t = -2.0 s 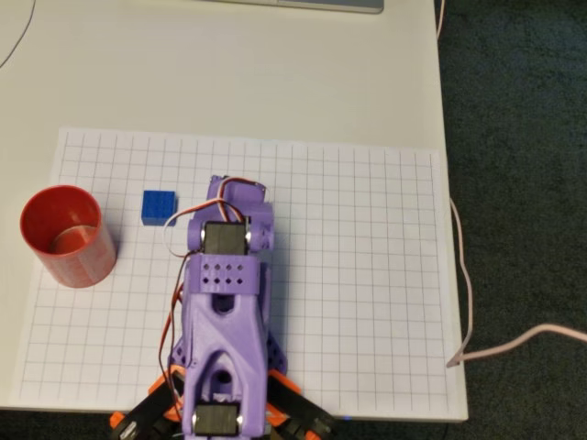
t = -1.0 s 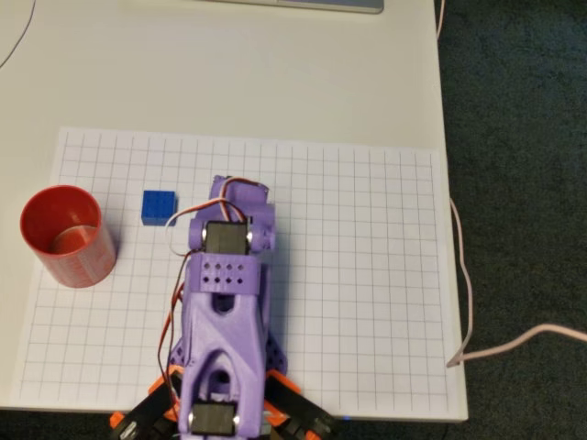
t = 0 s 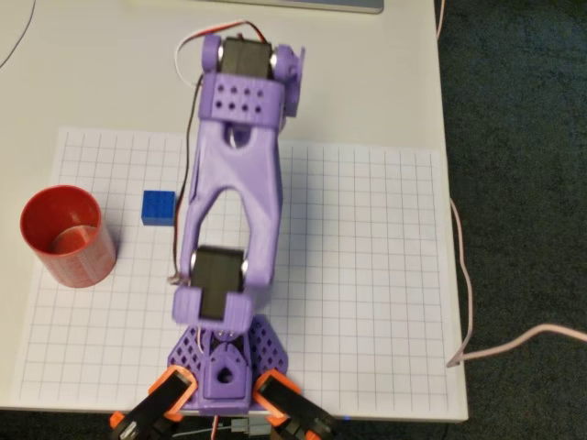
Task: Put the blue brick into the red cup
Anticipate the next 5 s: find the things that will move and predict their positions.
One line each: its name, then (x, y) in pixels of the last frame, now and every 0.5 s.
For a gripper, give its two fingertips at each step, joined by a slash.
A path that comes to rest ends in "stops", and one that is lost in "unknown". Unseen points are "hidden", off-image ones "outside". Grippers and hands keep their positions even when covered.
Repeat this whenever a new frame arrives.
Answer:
gripper: (256, 141)/(256, 141) (199, 142)/(199, 142) (133, 157)/(133, 157) (144, 180)/(144, 180) (161, 202)/(161, 202) (158, 195)/(156, 195) (174, 204)/(78, 198) (181, 205)/(89, 194) (191, 221)/(109, 209) (185, 220)/(163, 216) (192, 195)/(171, 188)

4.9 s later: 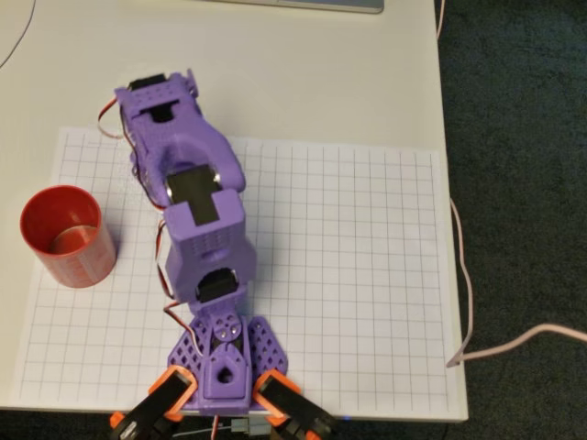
gripper: (191, 214)/(169, 208) (193, 86)/(173, 69) (108, 64)/(90, 38) (32, 205)/(5, 186) (54, 224)/(28, 206) (62, 226)/(37, 208) (69, 218)/outside (68, 220)/(14, 176) (63, 216)/(63, 216) (153, 68)/(153, 68) (244, 52)/(244, 52)

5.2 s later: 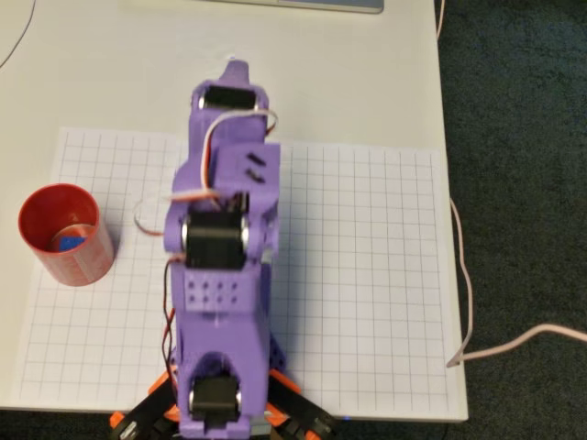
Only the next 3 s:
gripper: (236, 69)/(236, 69) (232, 100)/(232, 100) (231, 167)/(231, 167) (231, 203)/(231, 203) stops

